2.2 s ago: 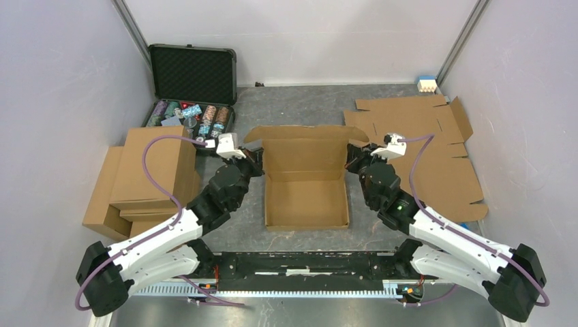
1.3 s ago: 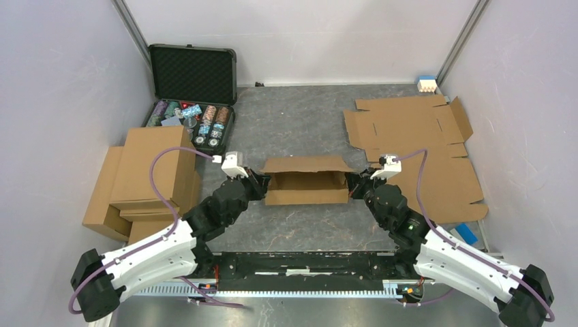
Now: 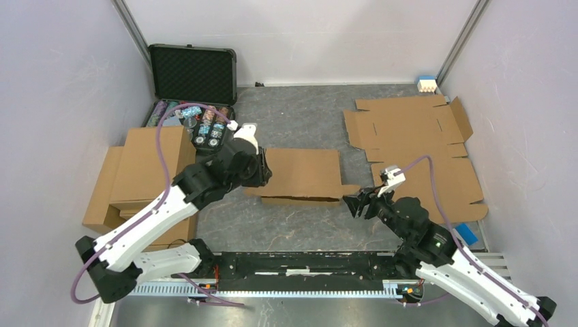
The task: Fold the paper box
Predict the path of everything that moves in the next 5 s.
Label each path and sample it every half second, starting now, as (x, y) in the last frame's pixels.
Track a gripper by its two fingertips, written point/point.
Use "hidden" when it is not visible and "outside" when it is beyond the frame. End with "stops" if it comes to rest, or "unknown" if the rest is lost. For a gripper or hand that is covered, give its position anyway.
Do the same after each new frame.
brown cardboard box with lid: (302, 176) (301, 182) (301, 181) (301, 181) (303, 180) (307, 178) (313, 174) (317, 174) (317, 174) stops
robot's left gripper: (264, 172)/(270, 172) (265, 194)/(266, 194) (265, 193)/(268, 192) (248, 202)/(265, 201) (251, 205)/(270, 204) (254, 194)/(274, 194) (277, 176)/(292, 178) (265, 173)/(285, 176) (262, 173)/(267, 173) (266, 181)/(272, 182) (271, 191)/(277, 191)
robot's right gripper: (343, 196)/(358, 190) (337, 178)/(345, 174) (333, 196)/(339, 193) (332, 198)/(351, 189) (329, 188)/(349, 180) (324, 173)/(344, 168) (337, 182)/(353, 180) (341, 168)/(360, 165) (329, 166)/(329, 166) stops

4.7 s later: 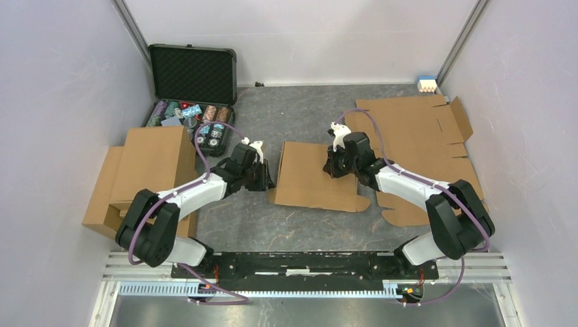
brown cardboard box with lid: (319, 176) (321, 179) (321, 179) (321, 179) (321, 179) (325, 172) (316, 185) (307, 198) (298, 209) (299, 206) (300, 203)
robot's left gripper: (269, 186)/(274, 186) (264, 195)/(276, 195) (265, 196)/(286, 207) (273, 198)/(294, 214) (271, 202)/(289, 219) (278, 198)/(288, 206) (277, 195)/(286, 200) (269, 194)/(285, 200) (261, 193)/(277, 195) (255, 196)/(271, 196) (269, 182)/(274, 182)
robot's right gripper: (325, 168)/(325, 168) (324, 168)/(324, 168) (324, 168)/(324, 168) (323, 169)/(323, 169) (323, 169)/(323, 169) (326, 169)/(326, 169) (342, 145)/(357, 142) (344, 163)/(356, 162) (330, 195)/(345, 191) (320, 173)/(335, 165) (334, 176)/(340, 174)

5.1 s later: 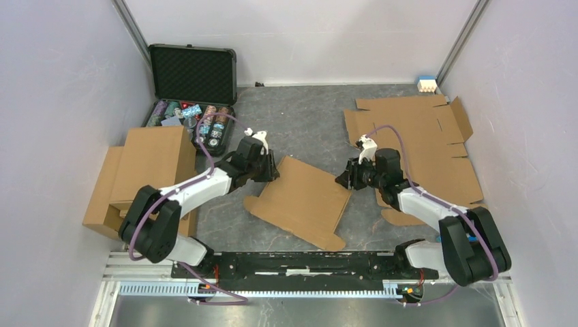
brown cardboard box with lid: (301, 202) (306, 186) (312, 169) (331, 151) (329, 152) (322, 166) (315, 181) stops
robot's left gripper: (273, 175)/(279, 175) (264, 161)/(278, 162) (253, 184)/(264, 185) (279, 205)/(281, 205) (309, 172)/(311, 172) (319, 186)/(320, 186) (309, 202)/(311, 202) stops
robot's right gripper: (336, 179)/(342, 177) (339, 179)/(343, 177) (345, 170)/(348, 170) (346, 182)/(349, 182) (336, 160)/(342, 158) (325, 171)/(331, 168) (325, 179)/(331, 174) (331, 161)/(339, 155) (326, 166)/(332, 158) (326, 179)/(333, 170) (327, 181)/(332, 175)

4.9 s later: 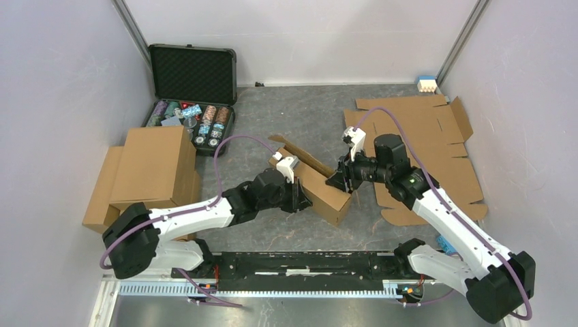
robot's right gripper: (326, 181)/(332, 174) (325, 188)/(332, 179) (323, 192)/(336, 175) (321, 196)/(335, 177) (321, 196)/(335, 175) (321, 183)/(339, 162) (324, 184)/(339, 167) (339, 165)/(339, 165) (328, 170)/(328, 170) (315, 183)/(323, 174) (320, 178)/(338, 162)

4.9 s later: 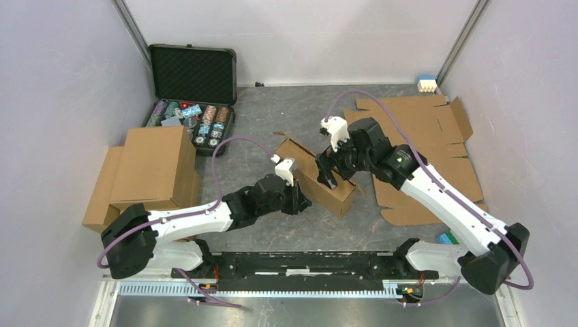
brown cardboard box with lid: (315, 175) (315, 176) (322, 173) (323, 176) (317, 186) (314, 192) stops
robot's left gripper: (309, 202)/(311, 202) (314, 199)/(316, 199) (321, 193)/(323, 193) (292, 177)/(295, 177) (255, 146)/(275, 152) (269, 138)/(287, 149) (280, 146)/(286, 150) (280, 151)/(280, 151) (282, 152)/(282, 152) (282, 155)/(282, 155) (277, 162)/(277, 162)
robot's right gripper: (319, 179)/(337, 161) (319, 190)/(333, 174) (326, 192)/(337, 178) (332, 191)/(343, 178) (322, 203)/(330, 191) (323, 207)/(330, 196) (323, 206)/(331, 195) (323, 206)/(331, 195) (324, 205)/(332, 194) (326, 203)/(341, 184) (336, 202)/(353, 184)

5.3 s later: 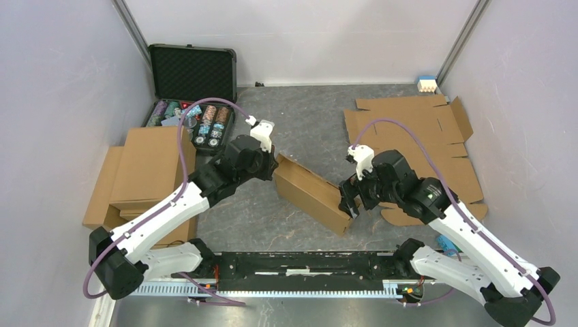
robot's right gripper: (340, 206)/(359, 190) (354, 197)/(376, 190) (354, 192)/(362, 191) (357, 195)/(365, 194) (361, 193)/(361, 193) (358, 193)/(358, 193) (354, 199)/(354, 199) stops

